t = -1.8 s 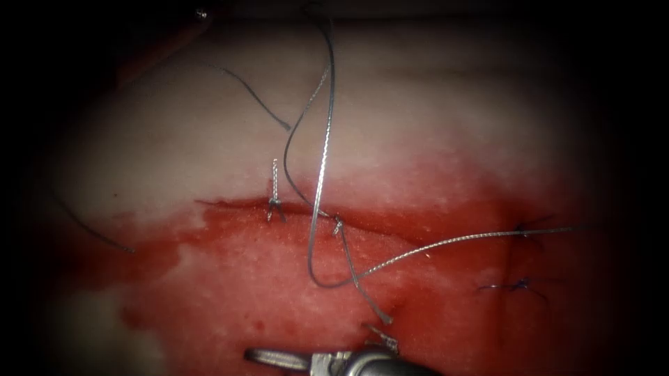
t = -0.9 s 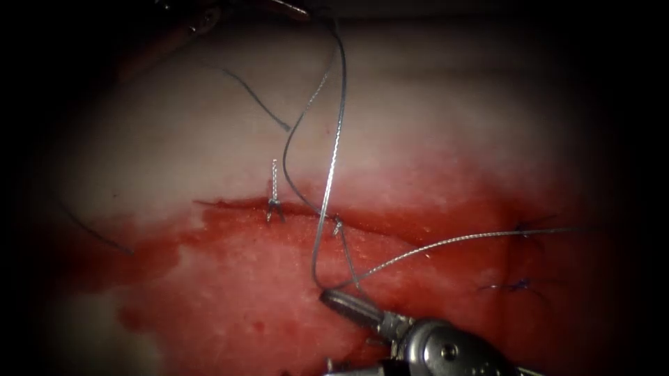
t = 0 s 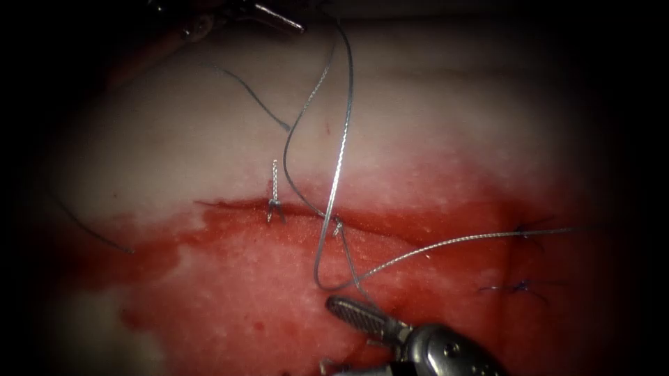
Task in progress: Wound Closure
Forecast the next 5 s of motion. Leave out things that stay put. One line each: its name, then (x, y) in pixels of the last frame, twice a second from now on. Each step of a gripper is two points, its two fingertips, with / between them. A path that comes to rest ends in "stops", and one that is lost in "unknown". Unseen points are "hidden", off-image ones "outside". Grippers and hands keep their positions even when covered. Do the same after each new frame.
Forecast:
grey braided suture thread: (333, 191) (338, 192) (334, 192) (331, 191) (325, 192) (307, 197) (293, 202) (296, 207) stops
left gripper: (302, 30)/(310, 2) (290, 32)/(295, 7) (313, 32)/(317, 13) (337, 32)/(339, 18) (345, 35)/(345, 27) (285, 51)/(288, 46) (240, 72)/(246, 68) (255, 111)/(262, 104) (257, 115)/(264, 109) (257, 120)/(264, 114) (255, 120)/(263, 114)
right gripper: (327, 303)/(323, 374) (328, 307)/(323, 375) (328, 306)/(323, 375) (327, 306)/(323, 375) (335, 302)/(331, 366) (372, 284)/(369, 319) (389, 264)/(386, 274) (324, 233)/(321, 241) (317, 209)/(314, 216) (317, 224)/(313, 232) (322, 220)/(319, 229)

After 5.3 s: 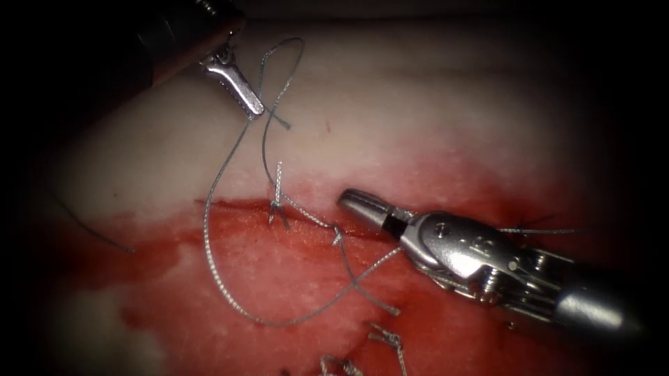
grey braided suture thread: (296, 207) (301, 219) (307, 231) (311, 241) (314, 241) (318, 238) (319, 231) (319, 224) (319, 222) (311, 208) (304, 203)
left gripper: (254, 117)/(261, 111) (266, 160)/(273, 154) (277, 203)/(284, 197) (283, 242)/(290, 237) (265, 236)/(270, 232) (260, 183)/(266, 179) (271, 131)/(276, 127) (278, 111)/(284, 107) (270, 116)/(275, 112) (246, 97)/(254, 91) (230, 98)/(238, 91)
right gripper: (343, 193)/(339, 202) (330, 174)/(326, 182) (317, 154)/(314, 162) (312, 130)/(308, 137) (299, 117)/(296, 124) (302, 171)/(300, 178) (305, 250)/(305, 257) (318, 263)/(318, 270) (353, 261)/(354, 267) (355, 262)/(356, 268) (312, 195)/(312, 202)

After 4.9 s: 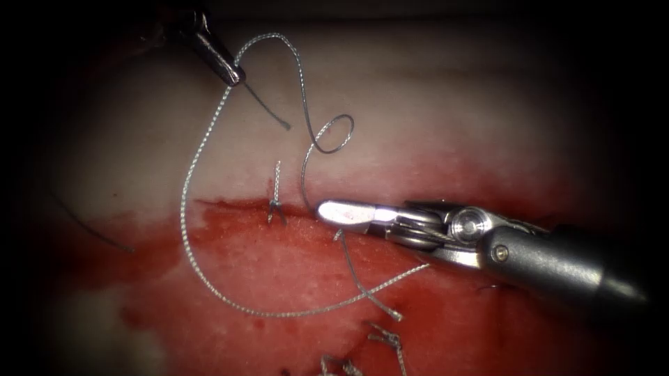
grey braided suture thread: (305, 198) (298, 223) (294, 240) (301, 239) (313, 229) (316, 222) (320, 214) (321, 209) (322, 219) stops
left gripper: (235, 85)/(244, 77) (208, 154)/(216, 146) (189, 209)/(196, 203) (195, 206)/(201, 201) (217, 158)/(222, 154) (231, 130)/(236, 126) (246, 102)/(251, 98) (249, 91)/(255, 86) (250, 96)/(256, 91) (249, 92)/(255, 87) (250, 90)/(256, 85)
right gripper: (319, 207)/(319, 213) (286, 150)/(284, 156) (271, 107)/(266, 113) (272, 109)/(267, 117) (269, 145)/(265, 152) (278, 175)/(276, 181) (286, 204)/(287, 210) (300, 196)/(301, 203) (311, 260)/(313, 266) (338, 239)/(346, 254) (364, 222)/(373, 250)

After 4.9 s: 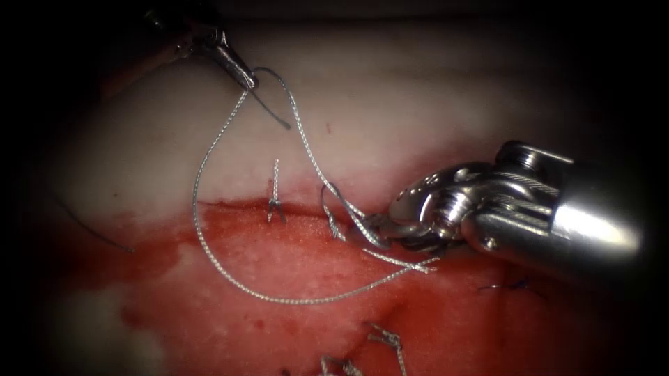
grey braided suture thread: (323, 217) (326, 221) (326, 221) (325, 223) (324, 227) (322, 224) (323, 210) (323, 205) stops
left gripper: (249, 89)/(255, 84) (253, 96)/(259, 91) (252, 98)/(258, 93) (252, 100)/(258, 95) (233, 124)/(239, 119) (172, 174)/(179, 169) (123, 206)/(129, 200) (124, 215)/(130, 210) stops
right gripper: (359, 222)/(372, 243) (387, 219)/(376, 279) (384, 226)/(375, 269) (372, 247)/(366, 269) (362, 244)/(364, 250) (359, 175)/(361, 180) (356, 117)/(358, 125) (352, 111)/(354, 119) stops

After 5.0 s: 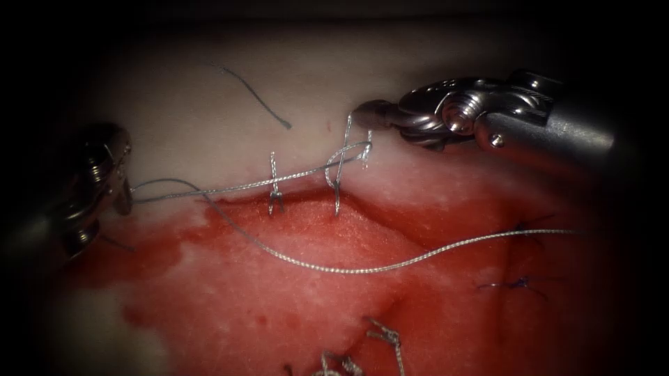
grey braided suture thread: (323, 204) (323, 204) (323, 208) (322, 211) (321, 209) (312, 228) (306, 238) stops
left gripper: (124, 214)/(131, 209) (124, 214)/(131, 209) (124, 214)/(131, 209) (124, 214)/(130, 209) (122, 213)/(129, 208) (112, 193)/(117, 188) (116, 171)/(122, 164) (147, 154)/(154, 145) (198, 182)/(200, 162) (249, 210)/(245, 180) (281, 234)/(277, 204)
right gripper: (351, 111)/(353, 118) (351, 111)/(353, 118) (348, 121)/(350, 128) (345, 130)/(347, 137) (345, 114)/(347, 121) (342, 117)/(344, 124) stops

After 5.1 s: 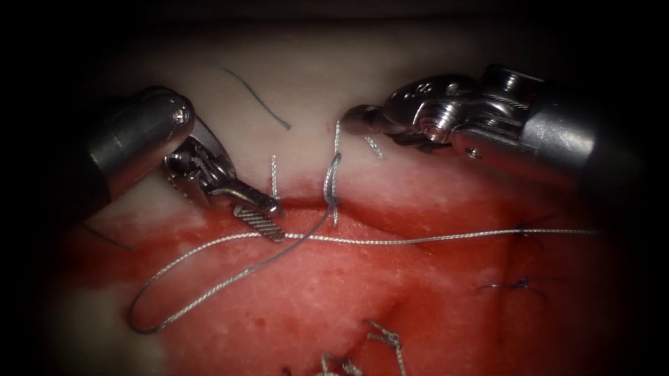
grey braided suture thread: (306, 237) (306, 237) (299, 245) (303, 244) (301, 241) (302, 238) (303, 231) (305, 224) stops
left gripper: (281, 238)/(279, 211) (315, 248)/(314, 225) (274, 272)/(280, 266) (254, 265)/(258, 261) (235, 276)/(239, 272) (237, 271)/(242, 267) (231, 246)/(236, 241) (220, 206)/(226, 201) (217, 191)/(223, 186) stops
right gripper: (340, 118)/(342, 125) (340, 118)/(342, 125) (343, 116)/(345, 123) (353, 112)/(355, 119) (364, 104)/(366, 112) (368, 99)/(370, 107) (363, 102)/(361, 124) (354, 109)/(344, 155) (335, 118)/(330, 176) (310, 128)/(317, 190) (298, 137)/(313, 200)

